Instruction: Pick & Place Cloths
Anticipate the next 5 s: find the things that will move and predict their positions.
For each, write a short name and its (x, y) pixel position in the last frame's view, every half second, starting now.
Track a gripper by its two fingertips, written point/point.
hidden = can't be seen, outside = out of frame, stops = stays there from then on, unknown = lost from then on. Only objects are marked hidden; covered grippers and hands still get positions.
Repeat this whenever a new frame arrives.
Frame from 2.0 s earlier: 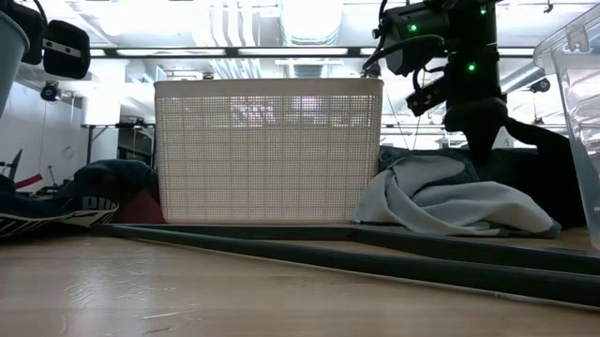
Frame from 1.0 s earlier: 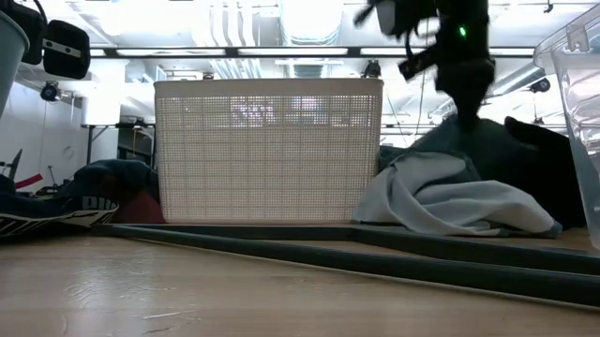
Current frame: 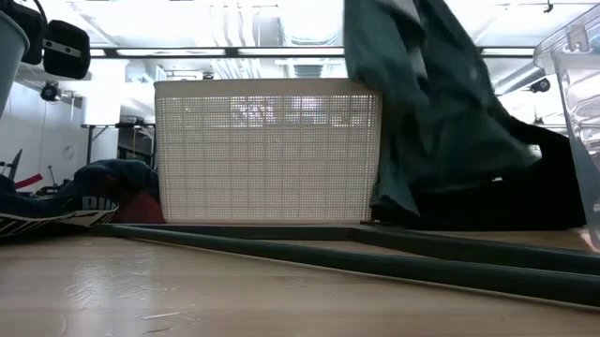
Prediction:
green dotted cloth: (431, 108) (392, 108) (384, 125) (377, 142) (374, 145) (373, 146) (373, 146) (373, 146) (373, 147) (373, 147) (363, 143)
right gripper: outside outside outside (304, 61)/(292, 53) (359, 40)/(349, 25) (419, 72)/(413, 63) (437, 129)/(434, 124) (441, 148)/(438, 144) (442, 158)/(440, 154) (443, 168)/(442, 165) (417, 120)/(415, 117)

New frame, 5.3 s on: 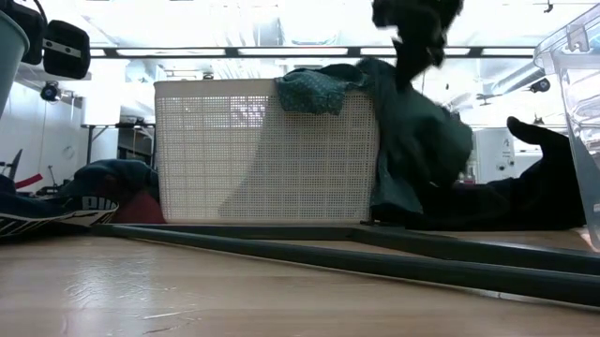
green dotted cloth: (356, 140) (345, 122) (333, 108) (326, 127) (318, 146) (317, 168) (317, 168) (317, 168) (315, 168) (315, 150) (308, 157)
right gripper: (401, 91)/(398, 88) (349, 11)/(346, 8) outside outside (305, 82)/(299, 79) (339, 76)/(328, 71) (386, 79)/(379, 75) (394, 111)/(390, 107) (383, 94)/(381, 92) (327, 28)/(324, 25) (321, 58)/(316, 54)

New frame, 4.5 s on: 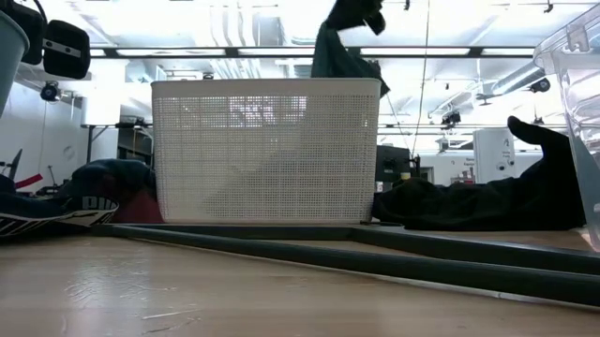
green dotted cloth: (315, 150) (308, 157) (302, 164) (302, 166) (302, 167) (301, 167) (300, 167) stops
black cloth: (506, 189) (506, 189) (506, 189) (506, 189) (506, 189) (504, 190) (500, 191) (493, 189) (472, 179) (432, 128) (373, 60)
right gripper: (327, 28)/(324, 25) (321, 58)/(316, 54) (315, 88)/(308, 83) (385, 72)/(374, 65) (435, 116)/(424, 113) (456, 157)/(445, 156) (470, 195)/(460, 194) (471, 203)/(464, 203) (461, 167)/(455, 167) (438, 84)/(433, 84) outside

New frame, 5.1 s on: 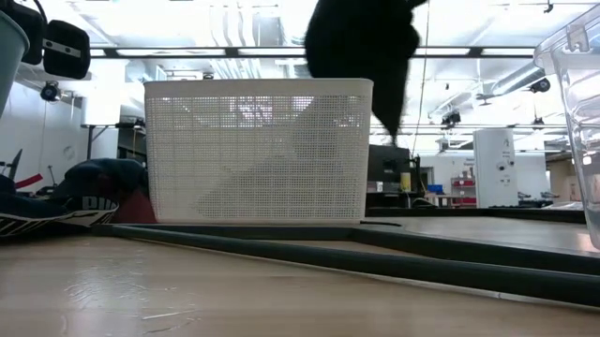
green dotted cloth: (295, 167) (295, 167) (295, 171) (311, 174) (330, 176) stops
black cloth: (361, 47) (286, 42) (302, 105) (324, 123) (349, 131) (349, 133) stops
white mesh basket: (259, 151) (259, 151) (259, 151) (277, 151) (300, 151) stops
right gripper: outside outside (302, 96)/(297, 95) (324, 114)/(318, 112) (352, 136)/(344, 135) (349, 99)/(335, 95) (365, 58)/(354, 50) (405, 39)/(401, 28) (447, 51)/(449, 43) (464, 86)/(466, 81) (463, 119)/(466, 115)

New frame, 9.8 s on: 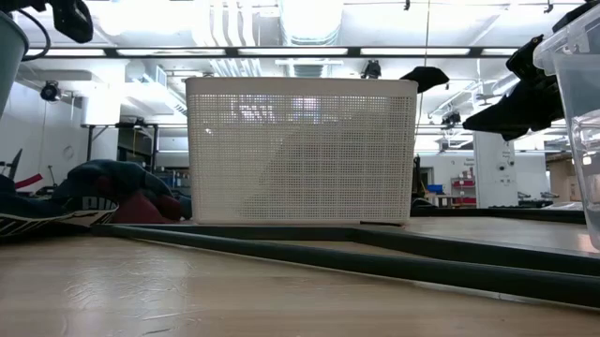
navy blue cloth: (114, 185) (114, 185) (114, 185) (114, 185) (114, 185) (114, 185) (114, 185) (114, 186) (114, 186) (112, 176) (118, 148)
left gripper: outside outside outside outside outside (205, 49)/(196, 58) (170, 86)/(166, 94) (126, 141)/(129, 145) (122, 173)/(125, 174) (115, 152)/(119, 152) (118, 82)/(122, 81)

